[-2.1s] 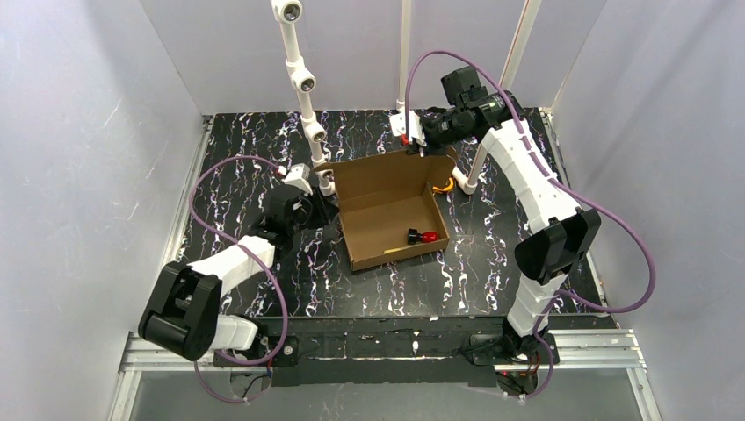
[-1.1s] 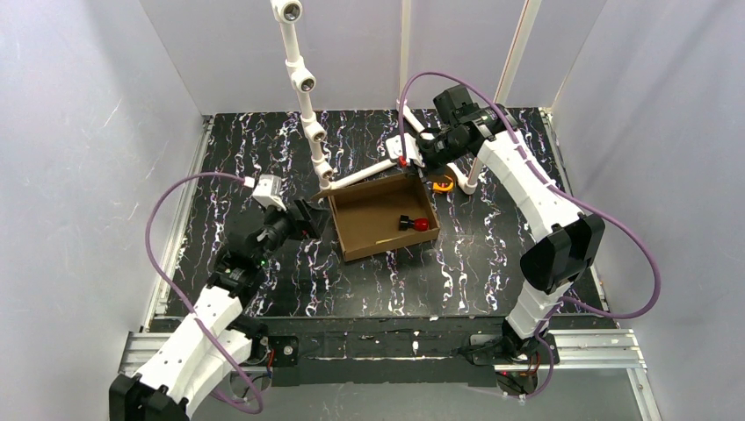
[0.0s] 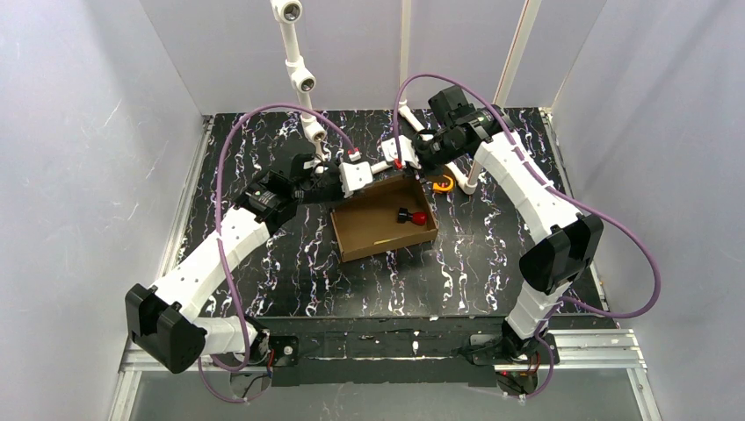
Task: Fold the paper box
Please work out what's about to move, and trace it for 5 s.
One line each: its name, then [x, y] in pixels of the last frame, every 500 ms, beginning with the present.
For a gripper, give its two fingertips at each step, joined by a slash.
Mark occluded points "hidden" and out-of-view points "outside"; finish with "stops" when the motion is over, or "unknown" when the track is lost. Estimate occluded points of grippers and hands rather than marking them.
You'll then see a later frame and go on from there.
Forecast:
brown cardboard box: [383, 217] [382, 217] [381, 216] [381, 215] [376, 214] [372, 210] [370, 207] [369, 204] [367, 203] stops
robot's left gripper: [363, 187]/[363, 191] [359, 185]/[361, 194] [358, 189]/[359, 190] [355, 187]/[355, 188] [348, 186]/[348, 187] [342, 178]/[342, 179] [339, 175]/[340, 175] [338, 173]/[339, 173] [337, 169]/[338, 170] [336, 166]/[336, 166] [333, 162]/[334, 163]
robot's right gripper: [402, 177]/[402, 177] [401, 178]/[401, 178] [403, 188]/[397, 163] [445, 191]/[456, 160] [452, 193]/[455, 189] [438, 177]/[443, 174] [431, 173]/[436, 170] [416, 182]/[421, 179] [412, 181]/[418, 176] [419, 188]/[430, 177] [415, 184]/[428, 169]

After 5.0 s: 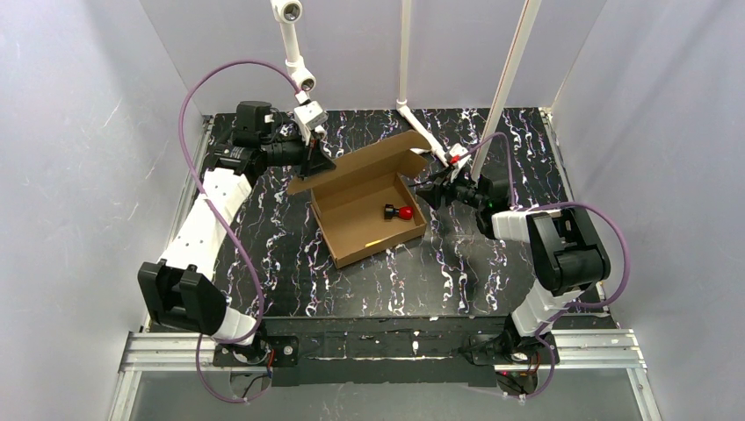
brown cardboard box: [365, 198] [363, 195] [363, 195] [363, 195] [361, 195] [361, 196] [360, 199] [359, 205] [357, 212] [358, 222] [362, 231]
small red and black object: [398, 212] [396, 209] [396, 209] [396, 209] [396, 212] [397, 216] [396, 216] [394, 219] [392, 223] [390, 226] hidden
robot's left gripper: [335, 164]/[335, 165] [332, 161]/[333, 162] [332, 161]/[333, 162] [332, 161]/[332, 162] [330, 161]/[331, 162] [327, 160]/[328, 161] [327, 165]/[328, 165] [328, 171]/[329, 172] [328, 174]/[329, 175] [327, 189]/[328, 190] [327, 199]/[328, 200]
robot's right gripper: [417, 189]/[429, 175] [411, 178]/[422, 163] [404, 173]/[412, 161] [407, 168]/[407, 168] [404, 168]/[404, 168] [400, 170]/[400, 170] [402, 177]/[402, 177] [401, 182]/[401, 182] [398, 184]/[398, 184] [399, 200]/[401, 200] [416, 211]/[426, 201]

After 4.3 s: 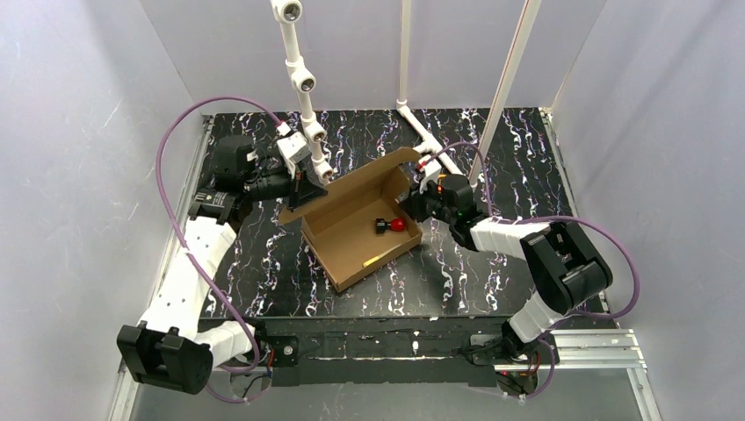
brown cardboard box: [356, 217] [360, 226] [363, 235] [367, 243] [367, 246] [367, 248] [367, 249] [372, 244] [382, 242] [388, 242] [390, 242]
robot's left gripper: [327, 190]/[328, 191] [327, 199]/[328, 200] [333, 226]/[333, 227] [342, 250]/[345, 263] [339, 242]/[348, 264] [334, 252]/[347, 261] [313, 261]/[326, 261] [318, 259]/[329, 257] [340, 262]/[349, 257] [344, 264]/[358, 258] [326, 259]/[347, 251]
robot's right gripper: [399, 204]/[402, 203] [417, 213]/[427, 202] [447, 216]/[456, 205] [449, 218]/[457, 206] [441, 223]/[446, 211] [407, 224]/[408, 222] [408, 239]/[408, 238] [415, 236]/[417, 231] [423, 259]/[419, 234] [432, 284]/[417, 252] [426, 255]/[426, 231]

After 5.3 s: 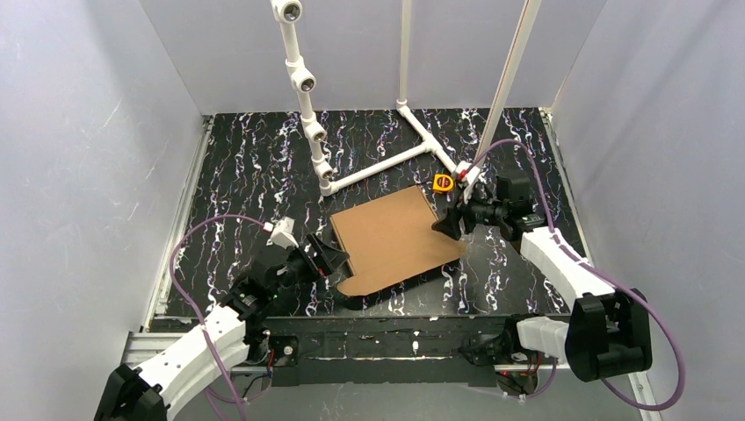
brown cardboard box: [391, 242] [394, 242] [396, 243] [398, 243] [401, 243] [403, 243] [402, 240] [399, 234] [394, 230] [390, 224] [390, 222]
robot's left gripper: [326, 262]/[347, 253] [329, 261]/[349, 253] [330, 263]/[350, 254] [334, 266]/[352, 254] [343, 261]/[359, 247] [354, 254]/[365, 239] [359, 250]/[364, 238] [357, 250]/[361, 236] [359, 250]/[362, 231] stops
robot's right gripper: [431, 226]/[442, 211] [439, 222]/[451, 221] [439, 223]/[444, 224] [442, 222]/[445, 223] [445, 221]/[447, 222] [446, 220]/[448, 221] [446, 219]/[454, 222] [456, 209]/[469, 182] [443, 253]/[432, 218] [429, 246]/[416, 214] [414, 241]/[405, 211]

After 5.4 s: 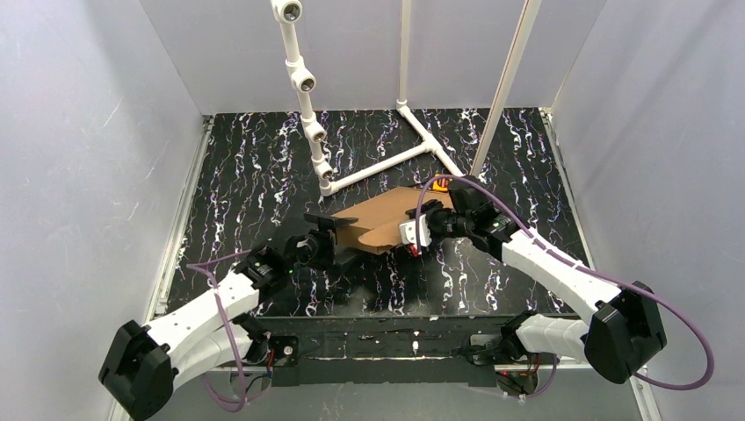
brown cardboard box: [389, 221] [395, 211] [396, 225] [396, 244] [400, 247] [400, 248] [389, 251] [379, 252] stops
robot's left gripper: [358, 250]/[356, 219] [329, 244]/[336, 222] [318, 245]/[338, 238] [321, 251]/[341, 246] [322, 260]/[345, 254] [321, 260]/[342, 256] [330, 255]/[339, 254] [324, 222]/[335, 220] [312, 215]/[342, 217] [317, 235]/[345, 236] [315, 266]/[337, 254]
robot's right gripper: [410, 230]/[406, 213] [414, 226]/[415, 207] [408, 237]/[412, 230] [406, 232]/[413, 237] [419, 237]/[437, 237] [451, 220]/[453, 218] [421, 247]/[421, 247] [405, 256]/[406, 254] [428, 225]/[446, 212] [425, 252]/[433, 232] [424, 317]/[409, 294]

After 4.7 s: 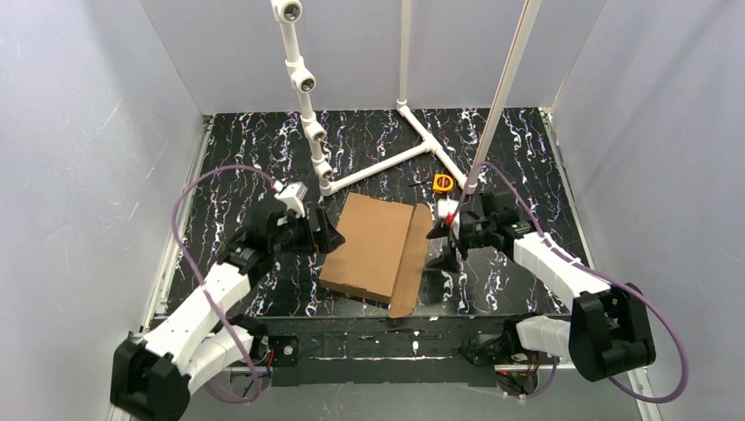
robot's left gripper: [316, 240]/[344, 239] [317, 270]/[337, 257] [330, 277]/[341, 268] [336, 278]/[347, 268] [336, 274]/[347, 265] [338, 275]/[349, 266] [338, 276]/[349, 268] [338, 276]/[349, 268] [337, 271]/[350, 262] [336, 271]/[352, 261] [337, 278]/[351, 269]
robot's right gripper: [425, 265]/[426, 239] [423, 319]/[407, 297] [416, 317]/[405, 299] [416, 299]/[413, 291] [419, 292]/[418, 288] [418, 290]/[418, 290] [421, 287]/[421, 287] stops

